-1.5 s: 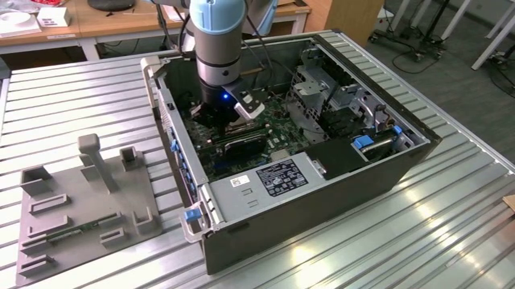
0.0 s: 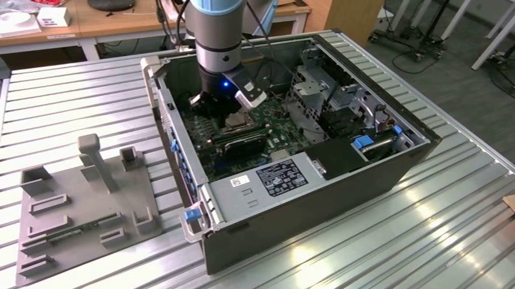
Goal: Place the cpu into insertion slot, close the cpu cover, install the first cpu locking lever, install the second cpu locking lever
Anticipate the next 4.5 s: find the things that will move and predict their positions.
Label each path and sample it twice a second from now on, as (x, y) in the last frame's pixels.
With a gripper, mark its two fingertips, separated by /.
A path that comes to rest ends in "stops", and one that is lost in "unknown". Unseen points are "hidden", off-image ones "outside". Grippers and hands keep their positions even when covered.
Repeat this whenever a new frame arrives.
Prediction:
gripper: (223, 127)/(223, 127) (223, 127)/(223, 127) (227, 126)/(227, 126) (233, 124)/(232, 124) (238, 122)/(238, 122) (239, 121)/(239, 121) (238, 119)/(238, 119) stops

